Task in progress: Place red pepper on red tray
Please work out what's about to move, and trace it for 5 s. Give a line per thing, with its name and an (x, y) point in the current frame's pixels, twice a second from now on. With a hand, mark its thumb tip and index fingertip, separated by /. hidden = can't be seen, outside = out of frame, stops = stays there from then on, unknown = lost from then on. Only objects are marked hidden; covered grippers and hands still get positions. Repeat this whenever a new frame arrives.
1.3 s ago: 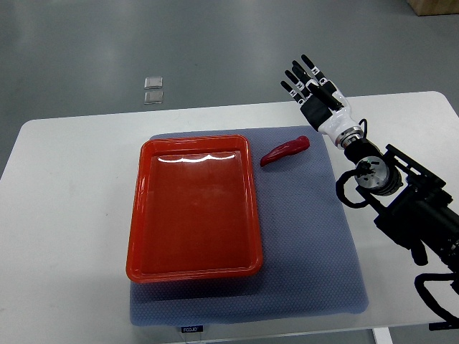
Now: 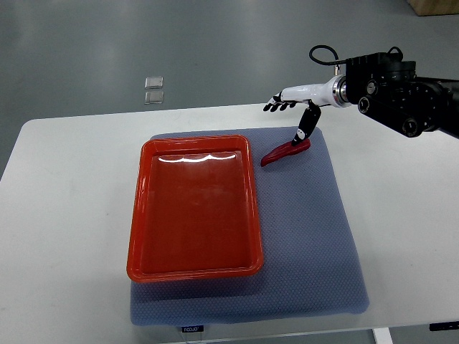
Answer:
red pepper: (285, 150) (285, 150) (284, 150) (267, 138) (250, 125) (226, 131) (207, 155) (207, 167) (198, 186) (197, 199) (197, 199)
black and white robot hand: (295, 143)/(265, 110) (300, 160)/(272, 128) (301, 163)/(280, 140) (283, 148)/(265, 127) (266, 133)/(250, 115) (242, 137)/(227, 121) (223, 160)/(209, 145) (223, 173)/(209, 157) (214, 190)/(197, 175) (211, 201)/(184, 179) (205, 133)/(195, 99)

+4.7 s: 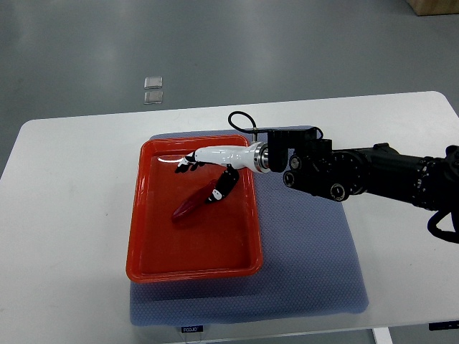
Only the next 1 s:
black and white robot hand: (208, 201)/(176, 171) (203, 87)/(207, 49) (319, 102)/(315, 77)

